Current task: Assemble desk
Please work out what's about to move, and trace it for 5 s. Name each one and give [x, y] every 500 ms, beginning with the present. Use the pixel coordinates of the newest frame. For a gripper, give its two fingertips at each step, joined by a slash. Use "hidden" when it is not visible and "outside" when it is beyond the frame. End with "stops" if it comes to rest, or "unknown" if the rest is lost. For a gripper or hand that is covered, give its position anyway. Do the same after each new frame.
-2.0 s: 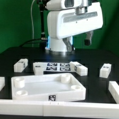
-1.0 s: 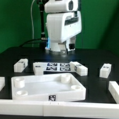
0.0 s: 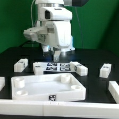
white tabletop: [48, 88] [48, 88] [48, 88] [49, 88] [51, 88] [54, 89] [60, 90] [71, 91] [77, 92] [78, 92] [78, 92]
gripper: [55, 60]/[46, 57] [53, 70]/[46, 65] [54, 83]/[48, 76] [51, 82]/[49, 79] [50, 80]/[49, 80] [53, 81]/[53, 80] [68, 82]/[68, 82] [78, 85]/[77, 84] [85, 85]/[84, 84] [84, 88]/[84, 82] [85, 80]/[85, 73]

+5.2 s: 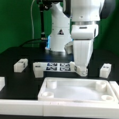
gripper: [84, 75]/[86, 69] [85, 73]/[88, 68] [82, 72]/[91, 67] [84, 71]/[101, 68] [84, 70]/[102, 69] [90, 70]/[107, 70] [90, 70]/[108, 71] [93, 69]/[110, 69] [94, 69]/[111, 69] [94, 71]/[111, 71] [94, 72]/[111, 73]

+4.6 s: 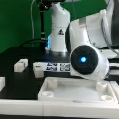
white table leg: hidden hidden hidden hidden [106, 57] [106, 54] [106, 55] [101, 55] [98, 56] [100, 58] [106, 62]
gripper: [94, 72]/[111, 72] [95, 72]/[110, 72] [99, 72]/[106, 72] [98, 69]/[106, 68] [100, 58]/[108, 56] [100, 55]/[108, 53] [99, 46]/[108, 44] [91, 40]/[100, 37] [88, 38]/[97, 36] [96, 36]/[105, 36] [98, 38]/[108, 38]

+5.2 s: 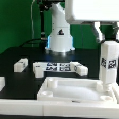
white table leg: [109, 65] [110, 69] [109, 72] [109, 76] [109, 79] [111, 81] [114, 81] stops
gripper: [102, 41]/[112, 41] [104, 43]/[114, 43] [104, 49]/[113, 48] [104, 52]/[113, 52] [104, 56]/[113, 56] [107, 59]/[115, 58] [103, 59]/outside [100, 58]/outside [101, 58]/outside [103, 59]/outside [105, 60]/outside

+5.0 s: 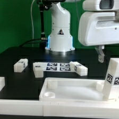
white table leg: [114, 81] [114, 81] [111, 81] [111, 81] [112, 81] [112, 81] [112, 81] [113, 81] stops
gripper: [105, 60]/outside [101, 67]/outside [106, 67]/outside [108, 66]/[118, 65] [107, 66]/outside [107, 65]/[118, 67] [109, 65]/[118, 67] [101, 65]/outside [99, 67]/outside [102, 68]/outside [108, 69]/outside

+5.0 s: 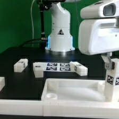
white table leg: [113, 81] [113, 81] [113, 81] [111, 82] [110, 81] [112, 81] [113, 82] stops
gripper: [108, 69]/outside [112, 68]/outside [108, 68]/outside [106, 68]/[118, 68] [105, 67]/[118, 69] [100, 67]/outside [102, 69]/outside [105, 69]/outside [110, 68]/outside [109, 69]/outside [107, 69]/outside

